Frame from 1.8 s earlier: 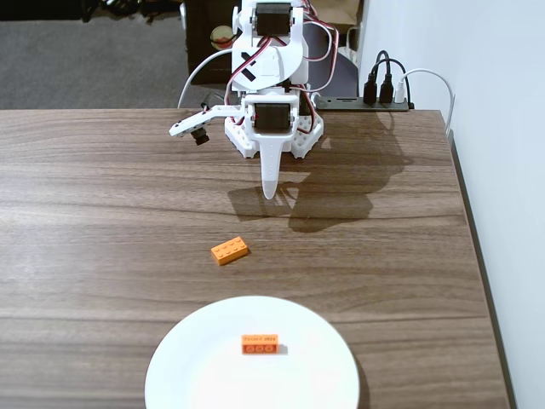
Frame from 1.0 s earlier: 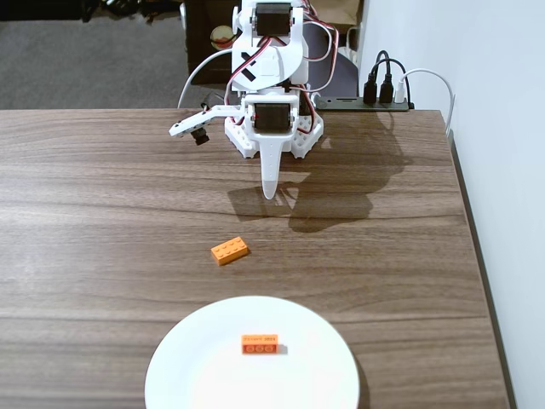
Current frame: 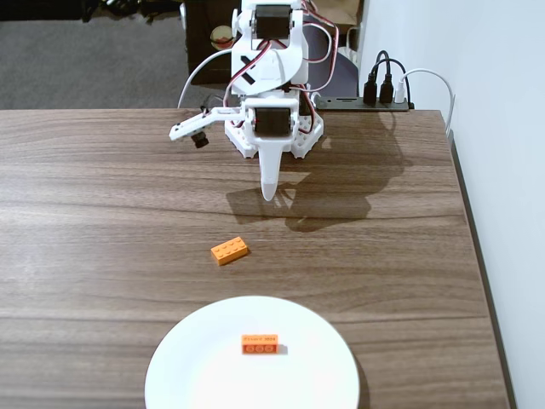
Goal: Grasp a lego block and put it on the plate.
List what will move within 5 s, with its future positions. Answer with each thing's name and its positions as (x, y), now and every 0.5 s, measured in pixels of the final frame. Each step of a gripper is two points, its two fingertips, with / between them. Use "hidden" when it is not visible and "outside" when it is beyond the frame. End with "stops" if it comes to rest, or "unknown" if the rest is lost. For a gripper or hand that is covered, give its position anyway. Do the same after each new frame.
gripper: (269, 199)/(269, 199) (258, 202)/(258, 202) (235, 198)/(235, 198) (215, 184)/(215, 184) (212, 190)/(212, 190) (206, 210)/(206, 210) (204, 217)/(205, 218) (211, 220)/(234, 251) (221, 223)/(246, 254) (220, 236)/(247, 265) (218, 245)/(246, 273)

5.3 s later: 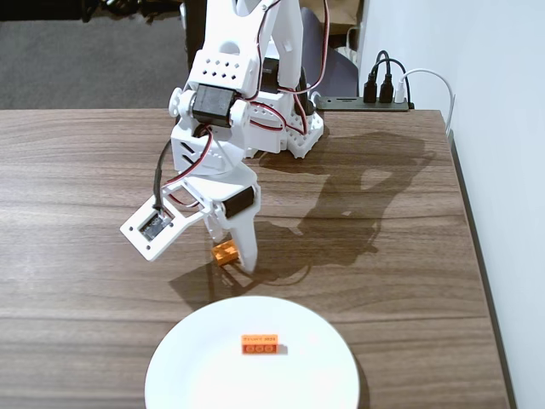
orange lego block: (229, 251) (225, 248) (224, 246) (224, 256) (225, 265) (252, 286) (254, 299) (257, 317) (267, 384) (269, 397) (269, 397)
gripper: (220, 246)/(241, 268) (219, 248)/(227, 256) (220, 247)/(226, 253) (217, 244)/(226, 248) (214, 271)/(225, 273) (248, 293)/(260, 294) (248, 306)/(260, 307) (248, 313)/(274, 315) (249, 307)/(282, 310) (249, 297)/(282, 300) (248, 268)/(272, 271)

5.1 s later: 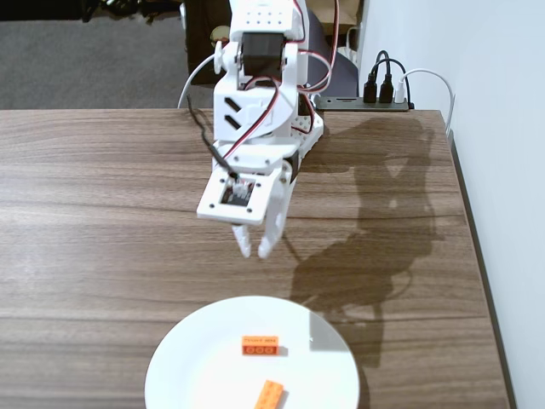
gripper: (250, 258)/(258, 259) (261, 223)/(262, 223) (268, 199)/(268, 199) (263, 188)/(263, 188) (265, 186)/(265, 186) (275, 196)/(275, 196) stops

